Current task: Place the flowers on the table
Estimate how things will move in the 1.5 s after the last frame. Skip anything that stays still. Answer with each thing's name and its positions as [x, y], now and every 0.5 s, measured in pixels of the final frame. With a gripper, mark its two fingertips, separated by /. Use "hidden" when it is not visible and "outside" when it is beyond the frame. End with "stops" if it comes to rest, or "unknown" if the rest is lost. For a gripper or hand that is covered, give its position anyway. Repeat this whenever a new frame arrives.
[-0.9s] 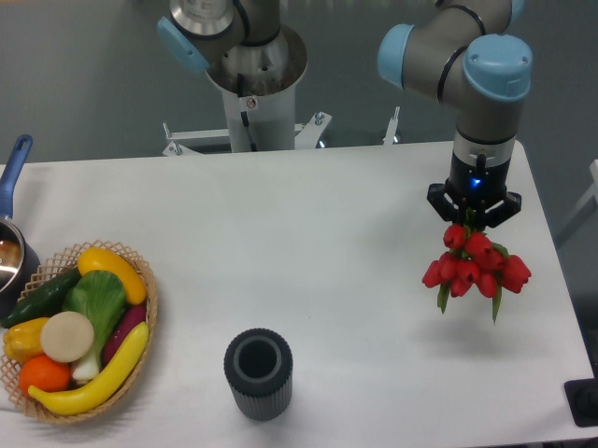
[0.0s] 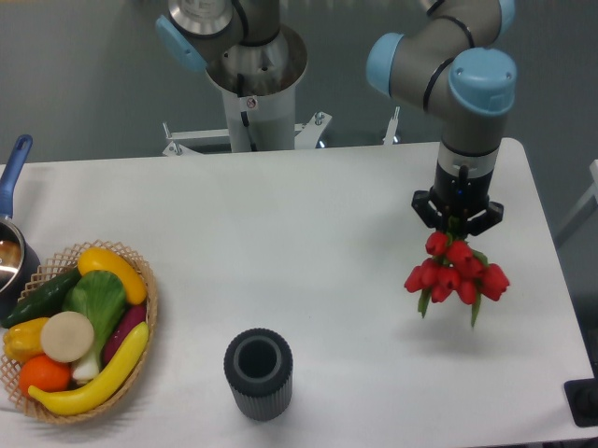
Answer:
red tulip bouquet: [456, 268] [428, 291] [406, 310] [397, 316]
black robot gripper: [449, 236]/[462, 238] [427, 260]/[439, 261] [406, 277]/[430, 283] [396, 282]/[435, 293]

